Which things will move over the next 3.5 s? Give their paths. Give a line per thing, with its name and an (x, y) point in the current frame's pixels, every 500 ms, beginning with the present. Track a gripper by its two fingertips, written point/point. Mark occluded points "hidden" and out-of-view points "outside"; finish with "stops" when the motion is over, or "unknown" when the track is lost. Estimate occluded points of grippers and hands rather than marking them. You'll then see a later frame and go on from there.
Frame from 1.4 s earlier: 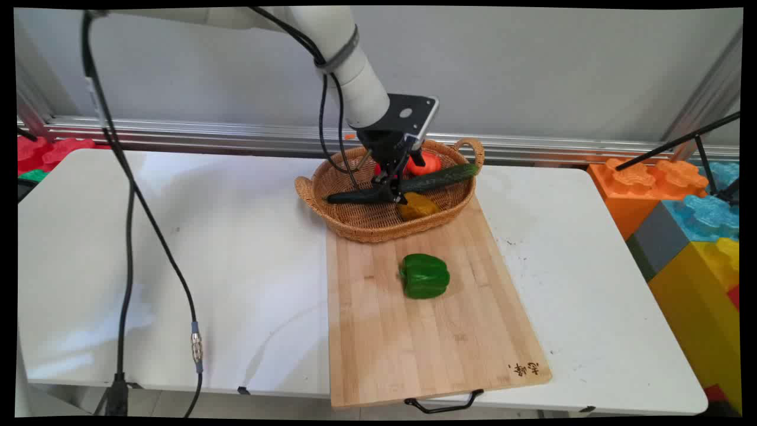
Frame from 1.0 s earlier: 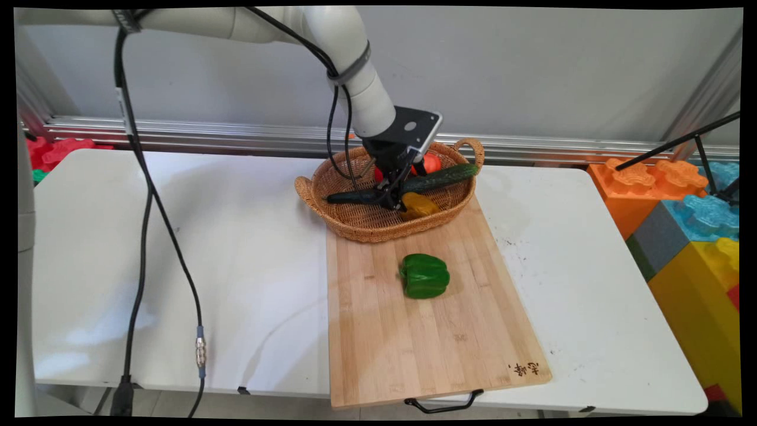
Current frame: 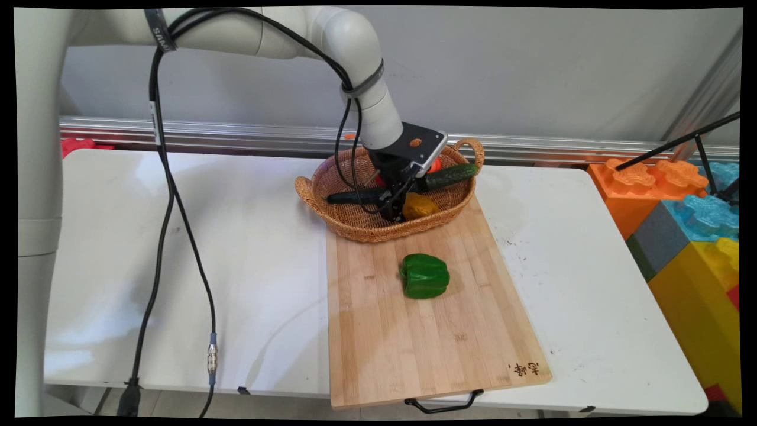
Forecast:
yellow bell pepper: (418, 208) (420, 208) (427, 201) (438, 183) (421, 199) (403, 230) (394, 260) (384, 290)
black robot gripper: (400, 221)/(418, 193) (406, 220)/(419, 195) (414, 214)/(426, 188) (425, 197)/(436, 170) (407, 215)/(417, 185) (390, 247)/(398, 215) (383, 277)/(388, 245) (377, 308)/(378, 275)

